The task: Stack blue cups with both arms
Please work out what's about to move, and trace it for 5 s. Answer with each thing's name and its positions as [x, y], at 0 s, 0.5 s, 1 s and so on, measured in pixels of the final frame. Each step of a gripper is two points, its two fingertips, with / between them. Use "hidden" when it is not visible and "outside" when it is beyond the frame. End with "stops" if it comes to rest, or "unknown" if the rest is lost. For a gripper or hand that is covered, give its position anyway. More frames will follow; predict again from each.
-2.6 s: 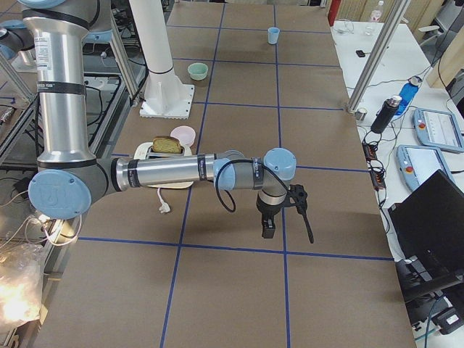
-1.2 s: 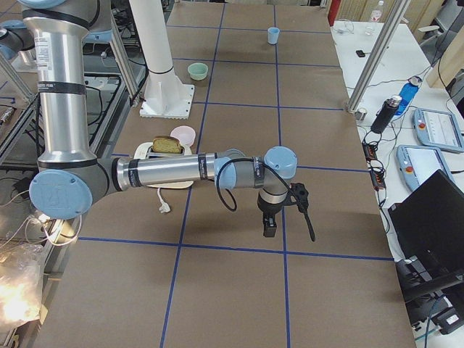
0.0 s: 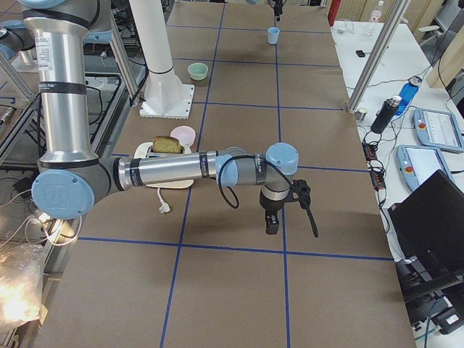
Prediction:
light blue cup: [273, 36] [273, 36] [273, 36] [275, 38] [279, 44] [268, 68] [254, 90] [249, 95] [246, 98] stops
robot's left gripper: [281, 13]/[279, 19] [279, 22]/[277, 28] [276, 27]/[275, 31] [277, 29]/[277, 29] [282, 31]/[282, 31] [269, 67]/[269, 67] [252, 88]/[252, 88] [248, 92]/[248, 92] [247, 92]/[247, 93] [254, 76]/[252, 84] [273, 38]/[271, 47]
robot's right gripper: [266, 208]/[269, 232] [266, 209]/[269, 232] [265, 209]/[269, 232] [265, 209]/[269, 232] [264, 209]/[267, 233] [264, 210]/[266, 233] [263, 210]/[266, 233] [263, 210]/[266, 233] [263, 210]/[266, 234] [265, 207]/[269, 231] [280, 190]/[287, 212]

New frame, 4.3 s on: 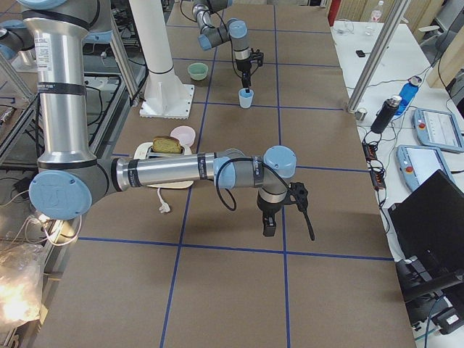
light blue cup: hidden hidden hidden [257, 173] [257, 173] [257, 173] [257, 173] [259, 168] [260, 163] [259, 143] [257, 115]
robot's left gripper: [249, 86]/[248, 92] [264, 55]/[262, 63] [282, 15]/[280, 23] outside/[275, 6] outside outside stops
robot's right gripper: [264, 210]/[266, 233] [273, 199]/[279, 222] [288, 172]/[297, 193] [288, 157]/[300, 176] [278, 153]/[288, 170] [266, 162]/[275, 179] [262, 169]/[270, 185] [260, 172]/[265, 181] [264, 169]/[264, 169] [276, 136]/[276, 137] [273, 96]/[273, 97]

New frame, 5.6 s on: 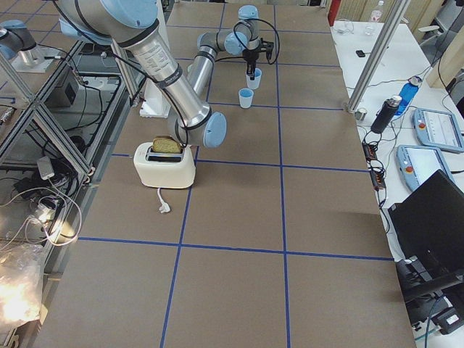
light blue cup: [254, 79] [250, 83] [248, 85] [246, 88] [245, 90] [245, 92] stops
robot's right gripper: [253, 80]/[252, 80] [249, 85]/[248, 85] [246, 88]/[246, 88] [244, 89]/[244, 90] [245, 86]/[244, 90] [252, 73]/[252, 86] [281, 96]/[285, 110] [284, 147]/[292, 164] [265, 191]/[271, 211] [253, 211]/[255, 233] [248, 221]/[248, 245]

